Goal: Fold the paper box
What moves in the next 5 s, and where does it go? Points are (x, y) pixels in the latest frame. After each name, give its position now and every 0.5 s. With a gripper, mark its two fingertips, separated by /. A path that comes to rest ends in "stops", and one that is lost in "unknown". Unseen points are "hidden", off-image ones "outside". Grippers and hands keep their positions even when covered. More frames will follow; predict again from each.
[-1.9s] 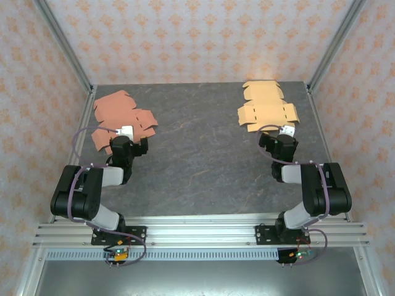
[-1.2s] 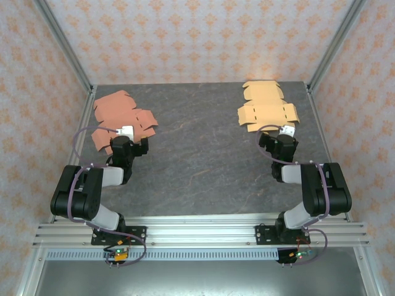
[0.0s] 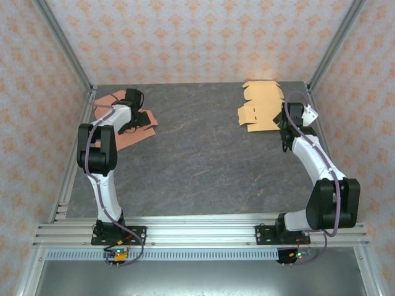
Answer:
pink paper box: (122, 123) (167, 134) (197, 144) (202, 148) (203, 148) (195, 147) (193, 146) (194, 145) (198, 143) (202, 140) (189, 114)
robot's left gripper: (123, 129)/(142, 123) (162, 135)/(176, 123) (198, 117)/(213, 105) (164, 130)/(183, 126) (167, 149)/(184, 141) (157, 166)/(174, 155) (144, 161)/(161, 149) (154, 159)/(166, 150) (160, 154)/(167, 149) (166, 141)/(166, 141) (164, 109)/(165, 109)
robot's right gripper: (285, 118)/(302, 134) (288, 121)/(303, 139) (265, 124)/(277, 143) (235, 138)/(248, 154) (223, 136)/(236, 149) (205, 118)/(220, 127) (204, 129)/(214, 133) (198, 135)/(208, 138) (200, 137)/(210, 140) (201, 132)/(210, 135) (206, 93)/(217, 104)

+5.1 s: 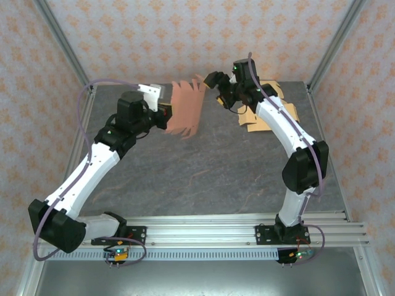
pink paper box: (186, 107) (187, 112) (187, 117) (183, 121) (182, 129) (183, 130) (180, 126) (180, 128) (185, 134) (200, 148) (204, 153)
robot's left gripper: (170, 106)/(170, 106) (178, 124)/(178, 124) (180, 132)/(180, 132) (179, 133)/(180, 133) (126, 121)/(147, 120) (143, 150)/(155, 138) (150, 146)/(158, 136) (154, 132)/(157, 128) (159, 126)/(159, 126) (177, 127)/(177, 127) (184, 131)/(184, 131)
robot's right gripper: (205, 84)/(216, 98) (202, 98)/(214, 118) (194, 117)/(200, 127) (195, 126)/(196, 127) (200, 132)/(200, 133) (203, 132)/(203, 132) (200, 129)/(201, 129) (200, 131)/(200, 131) (206, 133)/(211, 136) (223, 119)/(233, 117) (218, 128)/(221, 115)

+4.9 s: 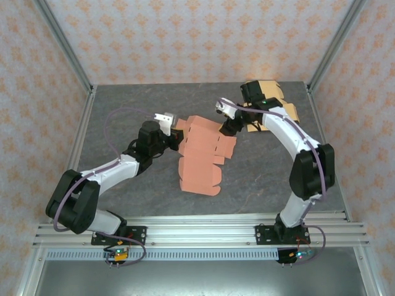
pink paper box: (204, 152) (205, 155) (207, 158) (208, 161) (211, 160) (218, 165) (220, 159) (219, 155) (219, 157) (219, 158) (216, 159)
robot's left gripper: (183, 131)/(183, 131) (184, 130)/(185, 130) (177, 130)/(186, 132) (163, 140)/(172, 138) (166, 139)/(179, 137) (184, 144)/(196, 146) (181, 144)/(194, 147) (179, 145)/(193, 147) (181, 147)/(195, 154) (191, 143)/(200, 150) (193, 143)/(201, 149)
robot's right gripper: (220, 129)/(225, 117) (210, 130)/(211, 120) (212, 130)/(212, 130) (212, 133)/(212, 133) (213, 130)/(213, 130) (214, 137)/(214, 137) (214, 132)/(214, 132) (214, 131)/(214, 131) (212, 134)/(212, 134) stops

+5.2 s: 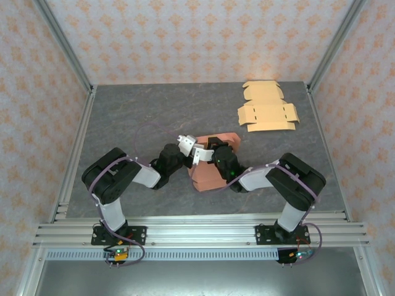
pink paper box: (214, 160) (214, 162) (214, 164) (213, 166) (206, 168) (202, 168) (202, 167) (202, 165) (199, 160) (196, 158) (196, 154)
robot's left gripper: (193, 144)/(200, 149) (196, 146)/(198, 147) (198, 146)/(200, 147) (195, 148)/(200, 151) (192, 147)/(196, 150) (196, 145)/(197, 145) (197, 143)/(198, 143) (197, 143)/(198, 143) (187, 139)/(188, 139) (187, 138)/(187, 138) (185, 136)/(186, 136)
robot's right gripper: (209, 138)/(209, 137) (208, 149)/(213, 137) (216, 140)/(221, 130) (206, 146)/(209, 141) (206, 144)/(209, 142) (205, 144)/(209, 143) (204, 143)/(209, 142) (211, 143)/(217, 136) (236, 152)/(244, 147) (220, 147)/(225, 141) (210, 147)/(215, 143)

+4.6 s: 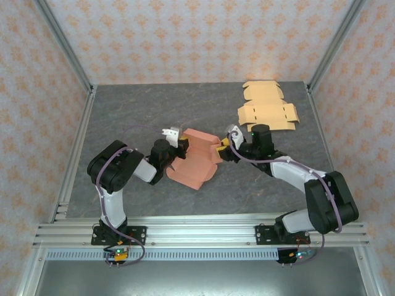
pink paper box: (195, 158) (196, 153) (197, 149) (201, 148) (200, 149) (199, 149) (197, 143) (190, 133) (189, 129) (199, 127) (210, 142)
robot's left gripper: (187, 138)/(187, 138) (184, 135)/(185, 136) (182, 136)/(183, 136) (182, 136)/(183, 136) (182, 137)/(183, 137) (181, 137)/(182, 137) (174, 139)/(175, 139) (167, 140)/(168, 139) (168, 140)/(168, 139) (166, 150)/(172, 133) (168, 122)/(185, 122)
robot's right gripper: (217, 149)/(221, 143) (209, 144)/(214, 140) (214, 133)/(219, 132) (216, 128)/(216, 128) (215, 130)/(219, 129) (210, 135)/(222, 131) (229, 109)/(241, 119) (209, 131)/(222, 140) (199, 134)/(203, 136) (211, 130)/(212, 130) (231, 139)/(231, 139)

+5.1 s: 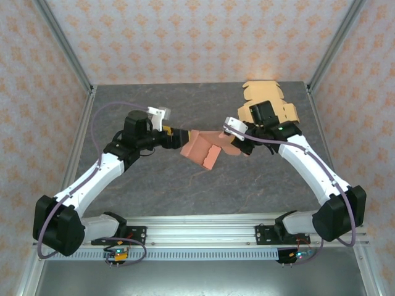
pink paper box: (212, 146) (210, 149) (211, 146) (206, 136) (205, 128) (206, 123) (208, 117) (209, 116) (209, 117) (211, 112) (211, 112)
robot's left gripper: (174, 130)/(190, 133) (186, 142)/(199, 150) (192, 144)/(198, 146) (190, 135)/(196, 134) (187, 128)/(193, 125) (190, 124)/(195, 120) (190, 122)/(195, 118) (191, 124)/(196, 120) stops
robot's right gripper: (232, 141)/(232, 140) (229, 141)/(229, 141) (227, 139)/(229, 133) (236, 124)/(249, 116) (226, 137)/(236, 136) (213, 126)/(219, 129) (208, 130)/(211, 131) (211, 131)/(214, 132) (218, 121)/(227, 123) (213, 129)/(220, 130) (214, 125)/(216, 125)

